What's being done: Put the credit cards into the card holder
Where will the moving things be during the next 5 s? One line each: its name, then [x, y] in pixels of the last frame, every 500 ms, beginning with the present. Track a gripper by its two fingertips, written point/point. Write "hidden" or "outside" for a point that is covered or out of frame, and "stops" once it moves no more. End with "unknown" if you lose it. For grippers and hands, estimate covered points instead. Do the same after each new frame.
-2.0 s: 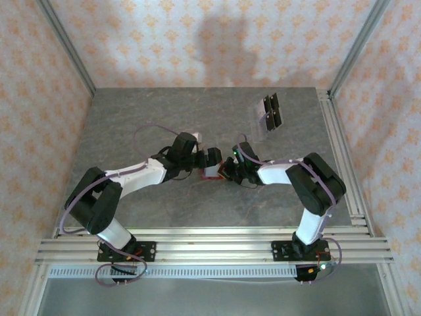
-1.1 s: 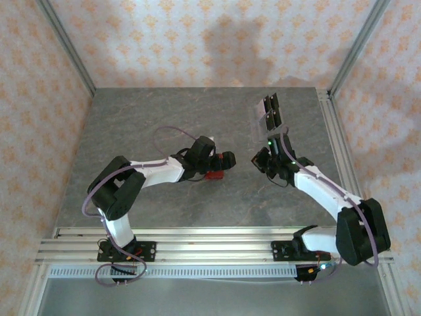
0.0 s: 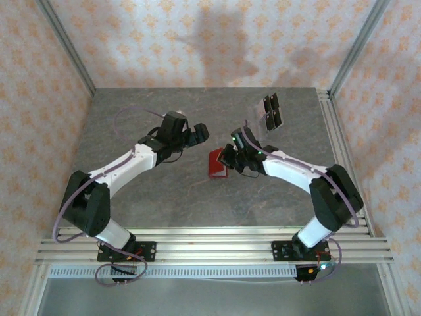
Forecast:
robot's left gripper: [185, 140]/[205, 132] [177, 161]/[198, 157] [186, 175]/[208, 175] stops
robot's right gripper: [220, 160]/[220, 160] [221, 163]/[221, 163] [221, 166]/[221, 166] [221, 166]/[221, 166] [221, 166]/[221, 166] [221, 157]/[224, 159] [234, 150]/[240, 153] [232, 154]/[238, 156] [234, 157]/[237, 158] [234, 157]/[236, 158] [230, 154]/[235, 156]

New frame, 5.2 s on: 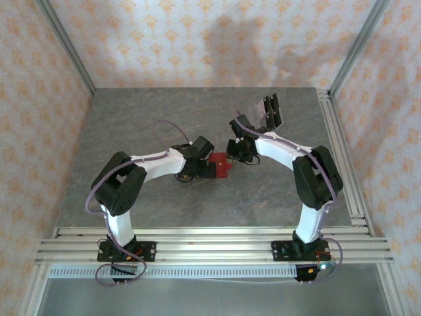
robot's right gripper: [230, 156]/[234, 157] [232, 159]/[234, 159] [233, 159]/[233, 159] [226, 156]/[226, 156] [221, 162]/[221, 162] [221, 162]/[221, 162] [221, 162]/[221, 162] [223, 159]/[226, 160] [226, 155]/[231, 156] [223, 159]/[228, 159] [225, 161]/[228, 161]

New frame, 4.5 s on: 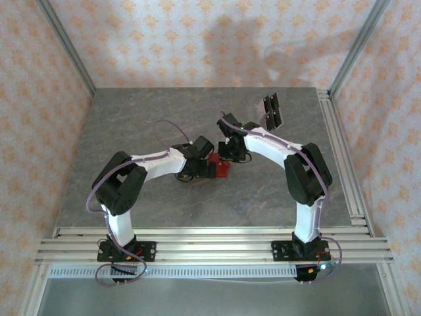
robot's right gripper: [223, 159]/[228, 159] [225, 161]/[228, 161] [224, 160]/[228, 160] [226, 160]/[226, 160] [225, 160]/[228, 160] [227, 160]/[227, 160] [224, 159]/[224, 159] [222, 159]/[222, 159] [220, 162]/[220, 162] stops

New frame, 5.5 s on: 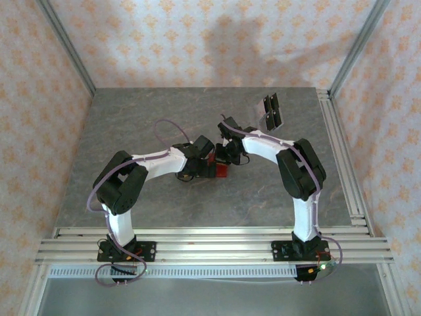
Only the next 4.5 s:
robot's left gripper: [188, 172]/[210, 173] [188, 172]/[210, 172] [188, 172]/[210, 173] [188, 172]/[210, 172] [188, 172]/[210, 172] [181, 154]/[205, 153] [134, 145]/[162, 142] [109, 157]/[135, 151] [121, 154]/[145, 151] [123, 150]/[146, 147]
robot's right gripper: [219, 162]/[219, 162] [220, 163]/[220, 163] [221, 164]/[221, 164] [221, 163]/[221, 163] [219, 156]/[224, 159] [220, 142]/[230, 148] [253, 137]/[275, 143] [287, 145]/[310, 154] [296, 150]/[318, 159] [287, 150]/[309, 157]

